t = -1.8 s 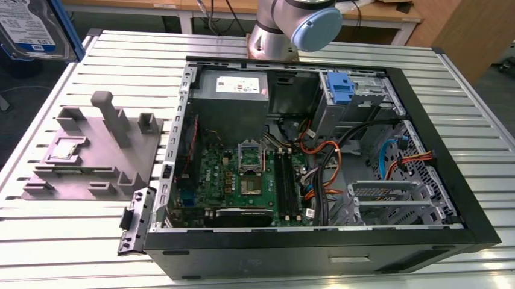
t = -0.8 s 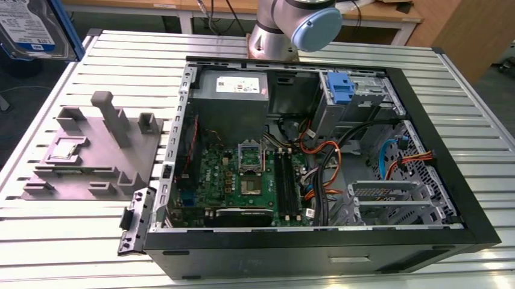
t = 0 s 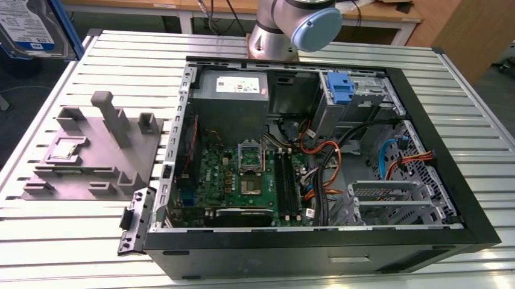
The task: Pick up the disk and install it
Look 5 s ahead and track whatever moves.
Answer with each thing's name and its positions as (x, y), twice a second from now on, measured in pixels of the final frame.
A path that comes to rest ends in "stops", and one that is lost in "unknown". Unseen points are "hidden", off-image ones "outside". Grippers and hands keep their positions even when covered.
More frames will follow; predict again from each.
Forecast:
hard disk in blue caddy: (31, 25) (31, 24) (31, 24) (31, 23) (31, 23) (33, 22) (34, 22) (36, 22) (38, 22) stops

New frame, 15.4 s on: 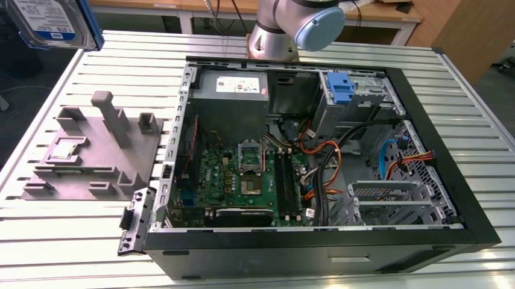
hard disk in blue caddy: (51, 20) (52, 20) (53, 21) (54, 21) (56, 21) (57, 21) (60, 21) (62, 21) (63, 21) stops

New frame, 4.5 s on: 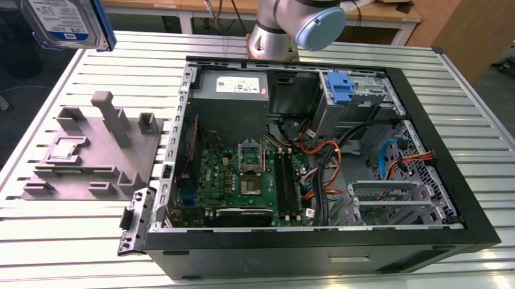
hard disk in blue caddy: (64, 21) (66, 21) (68, 21) (71, 21) (75, 22) (76, 22) (77, 22) (78, 22) (79, 22) stops

